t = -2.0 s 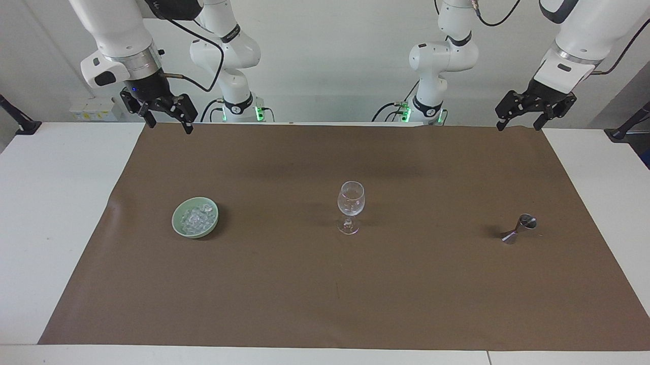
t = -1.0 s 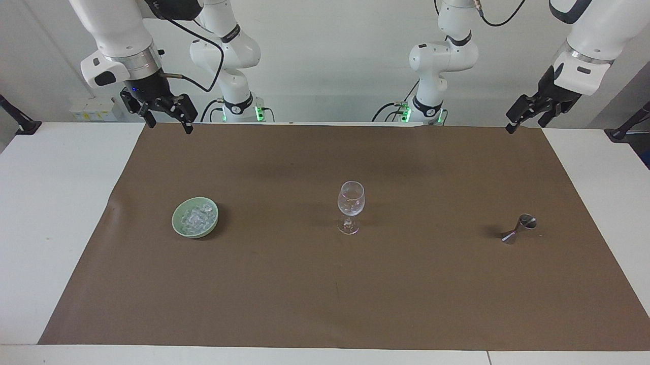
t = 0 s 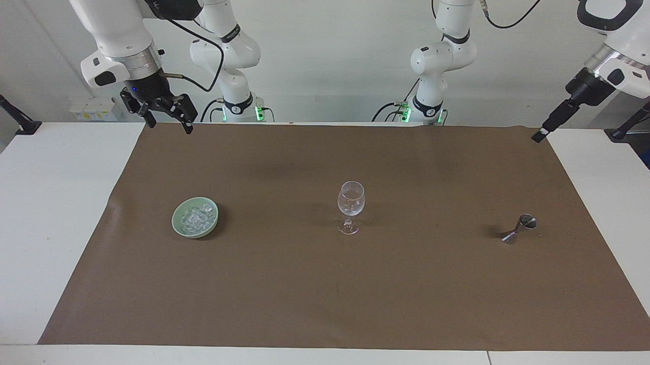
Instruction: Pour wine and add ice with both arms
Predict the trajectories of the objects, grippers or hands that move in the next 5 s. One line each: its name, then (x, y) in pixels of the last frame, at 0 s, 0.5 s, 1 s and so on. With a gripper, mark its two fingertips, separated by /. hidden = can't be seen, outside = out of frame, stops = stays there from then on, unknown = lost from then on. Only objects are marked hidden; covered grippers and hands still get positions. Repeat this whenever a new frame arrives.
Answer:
robot's left gripper: (537, 140)/(545, 131) (553, 151)/(548, 141) (561, 169)/(542, 155) (567, 186)/(539, 169) (564, 199)/(535, 182) (554, 209)/(527, 191) (549, 214)/(522, 196) (542, 217)/(515, 200) (535, 221)/(509, 203) (535, 223)/(509, 206) (533, 228)/(506, 211)

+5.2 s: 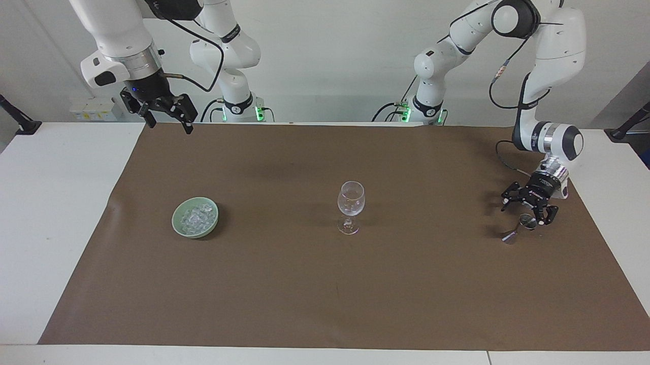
robot's left gripper: (532, 229)/(505, 212) (530, 232)/(503, 215) (530, 232)/(503, 216) (528, 234)/(502, 218) (527, 235)/(503, 221) (526, 236)/(504, 223) (526, 237)/(506, 225) (527, 237)/(507, 226) stops

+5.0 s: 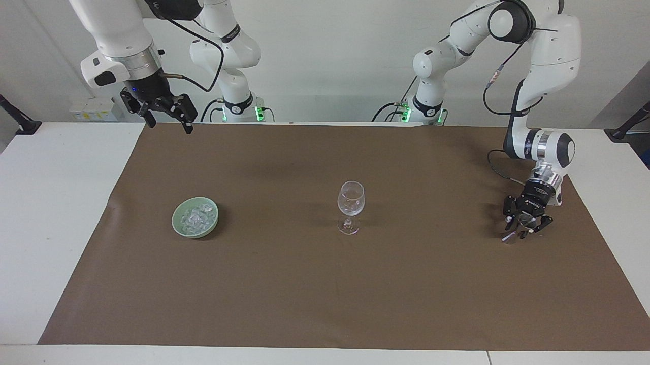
metal jigger: (519, 229) (519, 229) (519, 229) (519, 229) (519, 229) (519, 229) (519, 229) (520, 230) (519, 230) (510, 230) (490, 228)
robot's left gripper: (523, 238)/(509, 230) (523, 238)/(509, 230) (523, 237)/(510, 230) (522, 237)/(511, 231) (521, 237)/(512, 231) (520, 236)/(513, 232) (520, 236)/(513, 232) (521, 237)/(514, 233) (521, 238)/(514, 234) (516, 238)/(509, 234) (495, 239)/(487, 235)

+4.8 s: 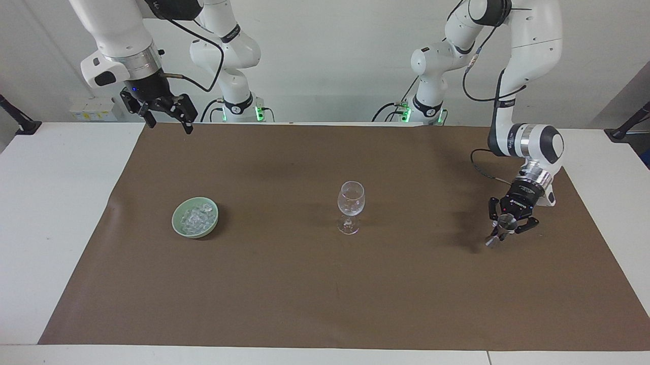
metal jigger: (500, 230) (470, 224) (444, 213) (423, 203) (403, 194) (393, 190) (386, 190) (380, 191) stops
robot's left gripper: (503, 239)/(495, 235) (474, 234)/(466, 230) (446, 224)/(439, 220) (429, 213)/(421, 210) (406, 203)/(400, 200) (396, 198)/(390, 195) (390, 199)/(384, 196) (384, 198)/(378, 195) stops

